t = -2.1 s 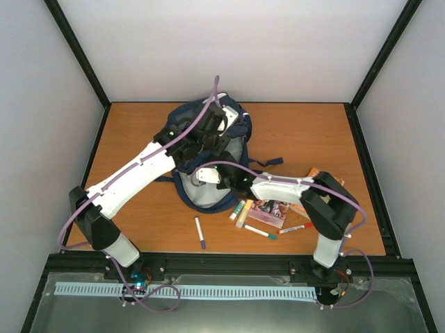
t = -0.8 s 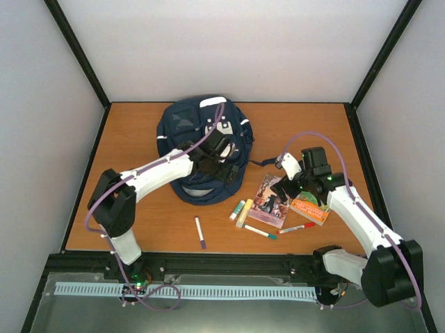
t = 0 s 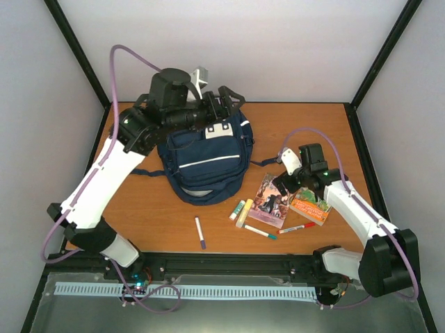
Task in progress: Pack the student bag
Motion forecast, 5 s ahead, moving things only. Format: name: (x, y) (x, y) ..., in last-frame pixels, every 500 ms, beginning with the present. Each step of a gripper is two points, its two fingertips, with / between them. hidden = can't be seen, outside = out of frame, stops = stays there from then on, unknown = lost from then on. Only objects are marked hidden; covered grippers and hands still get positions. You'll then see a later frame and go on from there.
robot's left gripper: (221, 113)/(244, 100) (230, 116)/(252, 107) (235, 125)/(259, 131) (212, 122)/(238, 126) (249, 166)/(263, 174) (255, 185)/(267, 193) (253, 188)/(269, 197) (253, 189)/(270, 197) (251, 190)/(269, 198) (250, 189)/(268, 196) (247, 188)/(266, 194)
robot's right gripper: (274, 183)/(293, 167) (275, 183)/(294, 168) (290, 172)/(314, 159) (299, 173)/(322, 161) (291, 184)/(295, 182) (291, 190)/(293, 189) (296, 199)/(299, 197) (291, 202)/(297, 198) (288, 202)/(291, 200) (292, 188)/(295, 187) (290, 177)/(294, 175)

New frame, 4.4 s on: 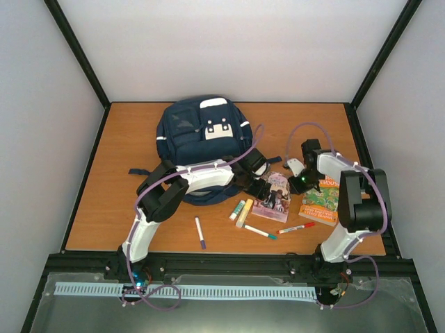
pink picture book: (273, 196) (273, 194) (274, 192) (274, 191) (273, 191) (275, 189) (277, 188) (280, 189) (283, 192) (286, 193) (290, 194)
robot's left gripper: (250, 189)/(268, 196) (249, 188)/(267, 195) (247, 189)/(264, 192) (251, 190)/(266, 191) (257, 190)/(268, 188) (263, 181)/(271, 178) (267, 179)/(275, 177) (262, 185)/(269, 183) (264, 190)/(273, 187) (270, 193)/(278, 191) (273, 198)/(281, 197)
robot's right gripper: (292, 192)/(295, 191) (291, 181)/(297, 179) (285, 189)/(288, 188) (286, 194)/(289, 193) (286, 194)/(288, 193) (287, 194)/(290, 193) (288, 194)/(290, 193) (288, 195)/(291, 194) (289, 195)/(292, 194) (289, 193)/(292, 192) (293, 192)/(298, 190)

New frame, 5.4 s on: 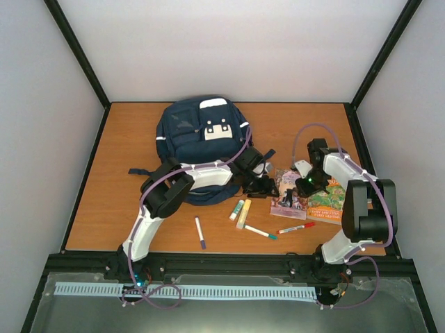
pink picture book: (290, 194) (288, 193) (284, 193) (284, 193) (284, 193) (284, 192) (285, 191) (282, 179) (268, 150) (270, 146) (271, 146)
robot's left gripper: (266, 197)/(278, 196) (259, 196)/(273, 195) (256, 195)/(271, 194) (255, 192)/(270, 190) (264, 191)/(277, 187) (272, 190)/(280, 185) (274, 189)/(275, 188) (271, 176)/(272, 176) (256, 149)/(257, 149) (255, 145)/(255, 145) (255, 145)/(256, 145)
robot's right gripper: (300, 196)/(307, 193) (293, 197)/(299, 193) (288, 193)/(296, 188) (296, 199)/(302, 196) (296, 199)/(301, 197) (296, 200)/(301, 197) (297, 199)/(301, 196) (304, 167)/(319, 161) (292, 150)/(312, 142) (281, 145)/(284, 139) (282, 143)/(281, 141)

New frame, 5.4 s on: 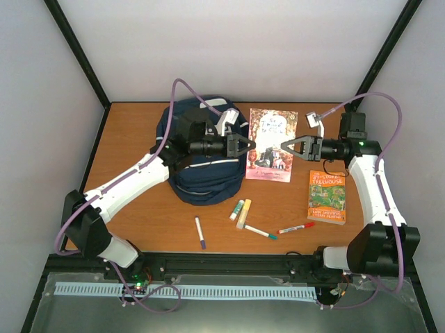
pink picture book: (271, 145) (267, 139) (281, 140) (289, 146) (289, 156) (289, 157) (289, 157) (289, 157) (289, 157) (273, 170) (253, 188)
robot's left gripper: (253, 144)/(254, 144) (250, 139)/(251, 139) (244, 139)/(252, 139) (218, 159)/(234, 165) (210, 175)/(222, 184) (217, 179)/(226, 187) (218, 180)/(226, 187) (221, 183)/(227, 188) (225, 186)/(225, 186) (228, 162)/(228, 162) (226, 146)/(226, 147)
robot's right gripper: (282, 146)/(281, 145) (281, 148)/(281, 147) (284, 146)/(285, 146) (298, 162)/(299, 162) (299, 164)/(300, 164) (299, 164)/(299, 164) (299, 164)/(299, 164) (299, 164)/(299, 164) (299, 164)/(299, 164) (289, 163)/(289, 163) (266, 189)/(267, 189)

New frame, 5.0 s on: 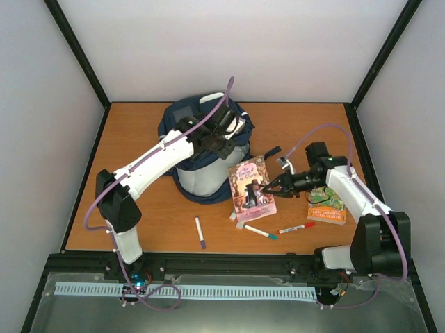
pink picture book: (252, 189) (232, 185) (217, 180) (209, 168) (205, 168) (201, 173) (200, 174) (198, 170) (197, 165) (195, 161) (195, 157)
robot's left gripper: (226, 145)/(226, 145) (222, 135)/(223, 135) (222, 133)/(223, 134) (222, 131)/(222, 131) (213, 138)/(213, 138) (207, 140)/(207, 140) (203, 138)/(203, 138) (198, 138)/(198, 138) stops
robot's right gripper: (264, 190)/(264, 191) (244, 184)/(245, 185) (226, 179)/(226, 180) (217, 164)/(218, 164) (218, 167)/(224, 168) (226, 183)/(229, 178) (211, 188)/(212, 183) (202, 199)/(200, 185) (202, 199)/(199, 184) (200, 182)/(197, 171) (196, 172)/(193, 164)

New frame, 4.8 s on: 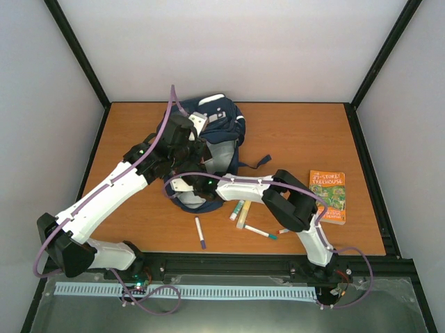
orange Treehouse book: (327, 197) (327, 197) (327, 197) (327, 197) (327, 197) (327, 197) (327, 197) (327, 197) (327, 197) (319, 196) (305, 193)
robot's left gripper: (199, 138)/(199, 138) (199, 138)/(199, 139) (199, 138)/(199, 139) (204, 139)/(205, 139) (211, 149)/(212, 150) (212, 174)/(227, 180) (216, 162)/(238, 173) (218, 148)/(244, 154) (226, 151)/(250, 156) (228, 166)/(250, 171) (226, 174)/(248, 177)
robot's right gripper: (196, 176)/(194, 168) (196, 166)/(194, 159) (200, 172)/(197, 161) (221, 199)/(219, 185) (255, 199)/(260, 183) (273, 181)/(287, 168) (303, 171)/(323, 164) (343, 188)/(360, 187) (343, 199)/(351, 199) (336, 201)/(343, 201) (309, 192)/(313, 193)

